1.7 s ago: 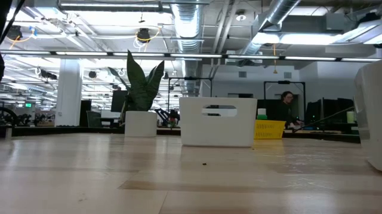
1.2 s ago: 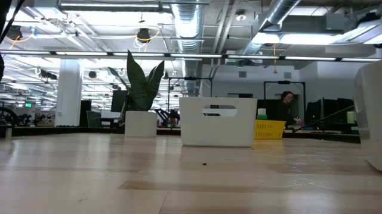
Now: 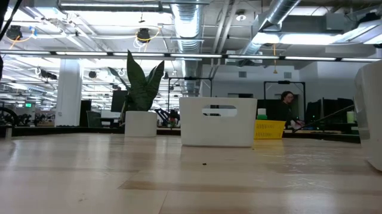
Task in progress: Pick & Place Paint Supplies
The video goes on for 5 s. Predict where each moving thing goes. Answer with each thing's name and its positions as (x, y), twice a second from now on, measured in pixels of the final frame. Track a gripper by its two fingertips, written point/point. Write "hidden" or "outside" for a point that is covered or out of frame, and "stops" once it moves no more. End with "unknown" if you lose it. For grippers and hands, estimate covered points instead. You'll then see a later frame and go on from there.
orange paint bottle: hidden hidden hidden hidden hidden hidden hidden (263, 69) (264, 79) (264, 89) (261, 100)
robot's left gripper: outside outside outside outside outside outside (138, 7)/outside (145, 14)/(149, 7) (114, 51)/(113, 40) (81, 101)/(78, 90) (84, 104)/(82, 91)
robot's right gripper: outside outside outside outside outside outside (249, 17)/(253, 21) (263, 62)/(268, 65) (261, 74)/(266, 77) (263, 76)/(267, 78) (255, 88)/(258, 90)

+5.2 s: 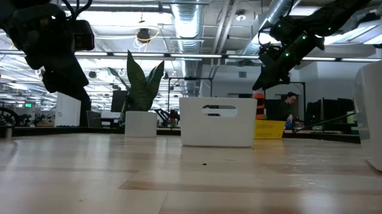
orange paint bottle: (258, 104) (257, 104) (259, 108) (261, 111) (260, 109) (260, 111) (260, 114) (262, 118) (262, 122) stops
robot's left gripper: (88, 101)/(86, 86) (89, 99)/(87, 83) (88, 99)/(88, 83) (87, 99)/(87, 81) (87, 99)/(87, 81) (91, 95)/(92, 75) stops
robot's right gripper: (254, 89)/(256, 90) (253, 87)/(255, 88) (255, 92)/(258, 93) (258, 94)/(259, 95) (257, 93)/(258, 94) (256, 95)/(257, 96) (255, 97)/(256, 97) (259, 101)/(259, 101) (257, 106)/(258, 107) (258, 108)/(260, 108) (257, 109)/(259, 110)

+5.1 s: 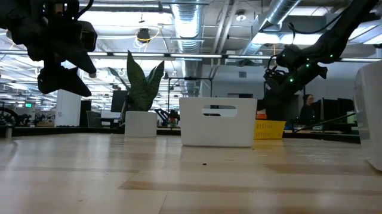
robot's left gripper: (90, 94)/(93, 73) (90, 94)/(94, 72) (89, 95)/(94, 72) (89, 95)/(94, 72) (90, 95)/(94, 72) (94, 90)/(98, 67) (104, 81)/(107, 57) (114, 81)/(119, 58) (117, 80)/(123, 58) (120, 76)/(125, 54) (122, 75)/(128, 53)
robot's right gripper: (257, 110)/(259, 111) (257, 111)/(260, 113) (255, 103)/(260, 106) (259, 93)/(263, 97) (270, 89)/(270, 90) (280, 87)/(280, 88) (282, 93)/(282, 93) (282, 85)/(282, 85) (298, 69)/(298, 69) (308, 53)/(308, 53) (318, 61)/(318, 61)

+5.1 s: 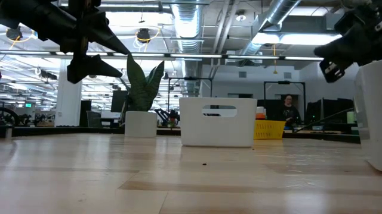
robot's left gripper: (123, 74)/(128, 53) (123, 74)/(128, 53) (123, 74)/(128, 54) (133, 43)/(133, 42) (114, 23)/(114, 23) (86, 15)/(86, 15) (79, 13)/(79, 13) (73, 18)/(73, 18) (75, 29)/(74, 29) (77, 41)/(76, 41) (77, 50)/(77, 50)
robot's right gripper: (315, 54)/(315, 54) (306, 49)/(306, 49) stops

